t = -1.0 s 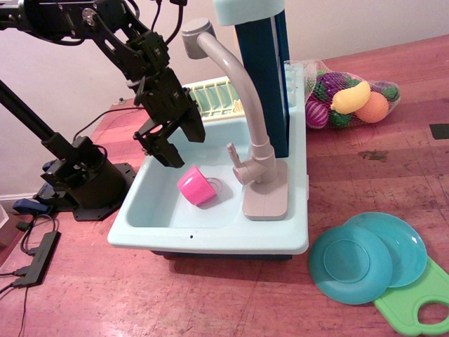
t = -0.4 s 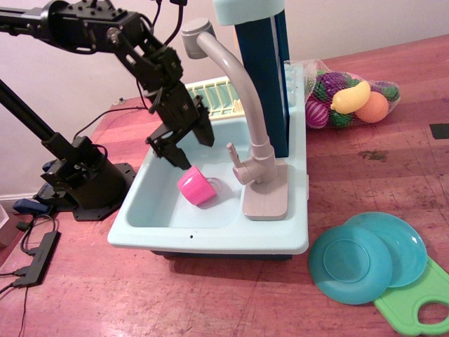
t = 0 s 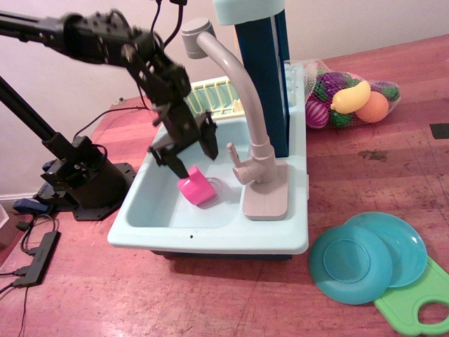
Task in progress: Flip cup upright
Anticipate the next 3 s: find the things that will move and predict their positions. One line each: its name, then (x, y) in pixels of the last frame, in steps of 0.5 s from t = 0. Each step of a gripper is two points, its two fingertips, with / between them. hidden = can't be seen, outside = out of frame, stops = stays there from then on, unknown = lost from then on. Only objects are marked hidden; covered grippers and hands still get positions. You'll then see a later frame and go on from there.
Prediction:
pink plastic cup: (196, 186) (206, 178) (205, 180) (203, 180) (192, 190) stops
black robot gripper: (185, 177)/(213, 158) (188, 200)/(215, 183) (196, 202)/(207, 194) (193, 179)/(202, 173) (181, 181)/(199, 166) (153, 198)/(181, 176) (152, 197)/(180, 176)

